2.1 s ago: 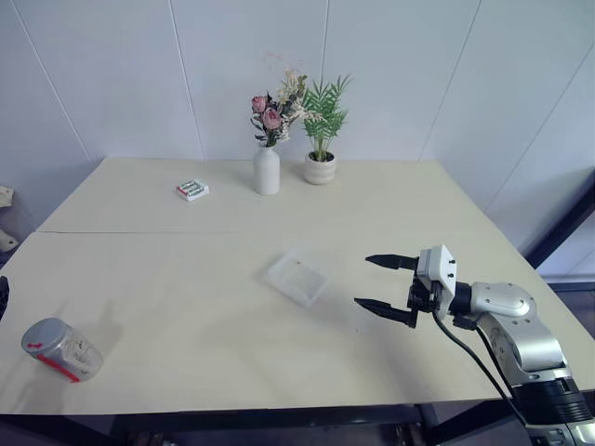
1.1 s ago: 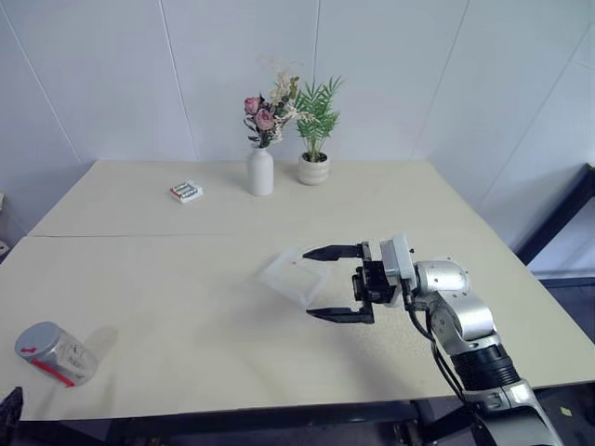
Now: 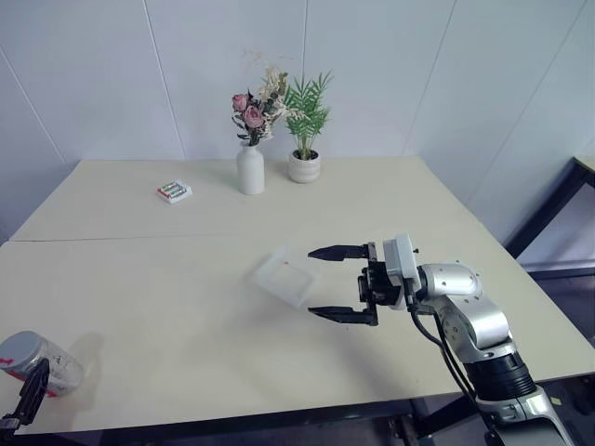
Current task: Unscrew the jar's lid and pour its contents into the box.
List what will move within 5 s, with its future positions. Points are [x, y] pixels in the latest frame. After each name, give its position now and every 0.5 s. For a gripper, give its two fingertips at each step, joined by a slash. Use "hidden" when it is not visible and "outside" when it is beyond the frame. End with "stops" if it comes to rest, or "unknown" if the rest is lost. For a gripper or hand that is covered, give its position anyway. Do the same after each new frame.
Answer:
clear jar with red stripe: [45, 364] [45, 364] [45, 364] [42, 359] [142, 284] [232, 285] [259, 292] [271, 293] [275, 297] stops
gray lid with red mark: [20, 350] [20, 350] [20, 350] [22, 345] [125, 263] [225, 262] [255, 269] [269, 270] [273, 274] stops
left gripper: [0, 364]/[46, 358] [0, 353]/[61, 349] [11, 353]/[73, 350] [20, 349]/[63, 348] [132, 275]/[161, 282] [232, 271]/[249, 290] [261, 278]/[273, 298] [274, 278]/[282, 300] [278, 282]/[286, 304] [280, 280]/[288, 302] [283, 279]/[291, 301]
right gripper: [308, 255]/[308, 308] [310, 255]/[307, 308] [311, 253]/[307, 307] [311, 252]/[307, 306] [323, 255]/[318, 305] [348, 258]/[338, 308] [316, 250]/[297, 291] [283, 252]/[259, 289] [275, 249]/[252, 284] [273, 255]/[253, 283] [271, 260]/[257, 283]

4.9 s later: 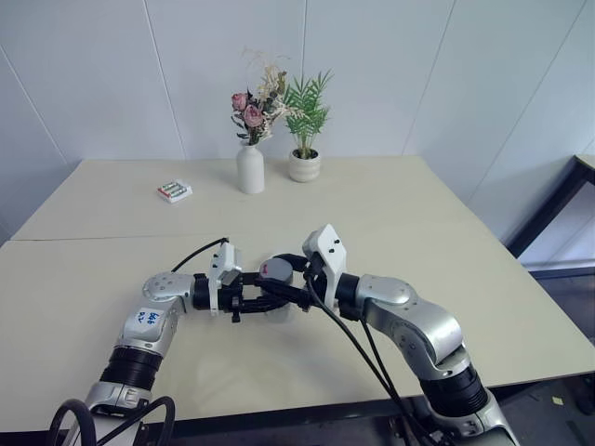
gray lid with red mark: [276, 271] [282, 274] [287, 277] [286, 276] [285, 273] [285, 269] stops
right gripper: [271, 259]/[255, 282] [272, 263]/[266, 290] [272, 266]/[274, 296] [265, 264]/[270, 302] [260, 257]/[263, 299] [263, 248]/[259, 289] [264, 247]/[260, 287] [266, 246]/[261, 285] [272, 242]/[265, 278] [300, 240]/[292, 272] [329, 236]/[320, 265]

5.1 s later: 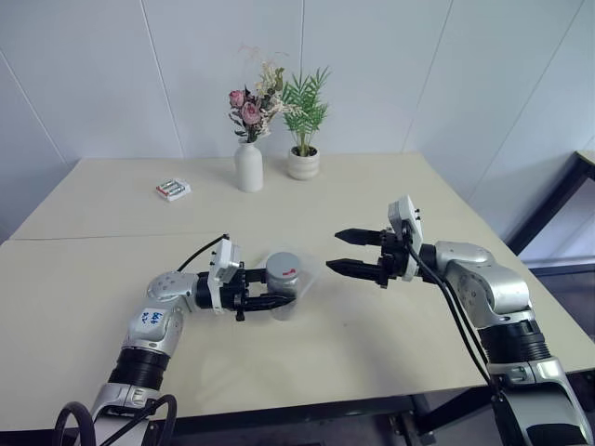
right gripper: [335, 235]/[325, 263] [277, 239]/[267, 272] [267, 236]/[257, 270] [270, 249]/[261, 284] [276, 247]/[267, 282] [303, 248]/[294, 278] [323, 244]/[312, 269] [281, 243]/[271, 272] [268, 247]/[258, 281] [272, 248]/[262, 282] [281, 245]/[273, 278]

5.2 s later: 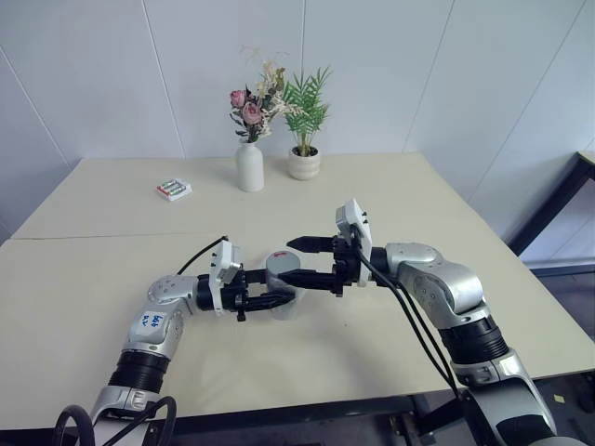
clear jar with red stripe: [284, 290] [284, 291] [285, 293] [285, 293] [285, 293] [285, 293] [284, 291] [278, 290] [267, 283] [263, 269] [255, 251]
gray lid with red mark: [283, 264] [284, 266] [285, 268] [285, 268] [285, 268] [285, 268] [282, 256] [334, 240] [400, 244] [408, 273] [410, 279]
left gripper: [287, 273]/[296, 296] [289, 275]/[297, 297] [290, 276]/[298, 299] [290, 276]/[298, 299] [290, 276]/[298, 299] [290, 276]/[298, 299] [289, 275]/[297, 298] [282, 275]/[291, 299] [271, 271]/[281, 292] [264, 257]/[278, 277] [255, 241]/[270, 258]
right gripper: [285, 243]/[277, 276] [304, 235]/[295, 263] [303, 233]/[294, 261] [280, 245]/[271, 279] [276, 248]/[269, 282] [274, 251]/[268, 280] [271, 244]/[264, 265] [325, 229]/[316, 245] [396, 234]/[382, 245] [408, 263]/[392, 270] [407, 251]/[387, 266]

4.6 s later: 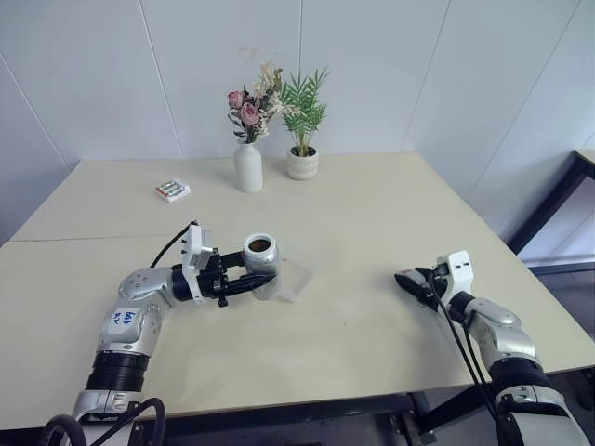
clear jar with red stripe: [262, 266] [254, 247] [250, 228] [252, 222] [256, 223] [267, 221] [293, 214] [302, 208] [281, 208] [189, 207] [119, 232]
gray lid with red mark: [410, 279] [410, 279] [414, 279] [419, 280] [420, 282] [421, 282] [427, 284] [427, 283] [422, 281] [411, 278] [411, 279]
left gripper: [263, 255]/[277, 274] [253, 237]/[268, 254] [249, 218]/[264, 235] [252, 211]/[265, 229] [257, 214]/[269, 232] [269, 212]/[279, 229] [301, 207]/[309, 217] [311, 201]/[318, 208] [280, 199]/[291, 216] [178, 200]/[201, 207] [106, 225]/[132, 225]
right gripper: [411, 269]/[394, 275] [406, 247]/[386, 264] [373, 236]/[359, 265] [376, 232]/[365, 269] [404, 230]/[393, 269] [416, 231]/[402, 268] [412, 228]/[394, 261] [409, 227]/[389, 259] [393, 221]/[375, 254] [355, 215]/[342, 255] [338, 219]/[329, 262]

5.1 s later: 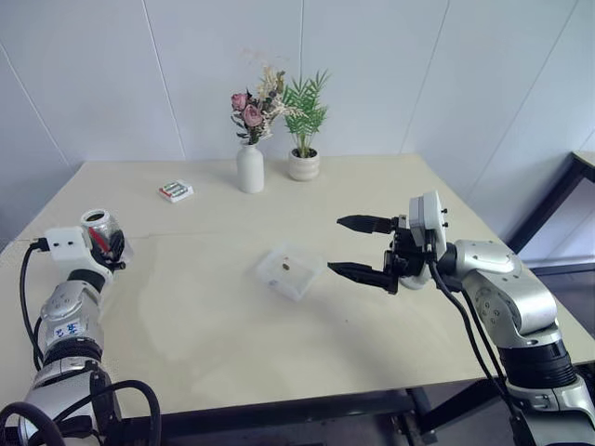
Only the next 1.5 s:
clear jar with red stripe: [107, 238] [105, 258] stops
left gripper: [94, 231]/[120, 230] [91, 250]/[119, 249] [103, 259]/[136, 271] [119, 264]/[151, 294]
right gripper: [337, 220]/[327, 264] [336, 225]/[326, 269] [351, 235]/[343, 279] [371, 246]/[364, 291]

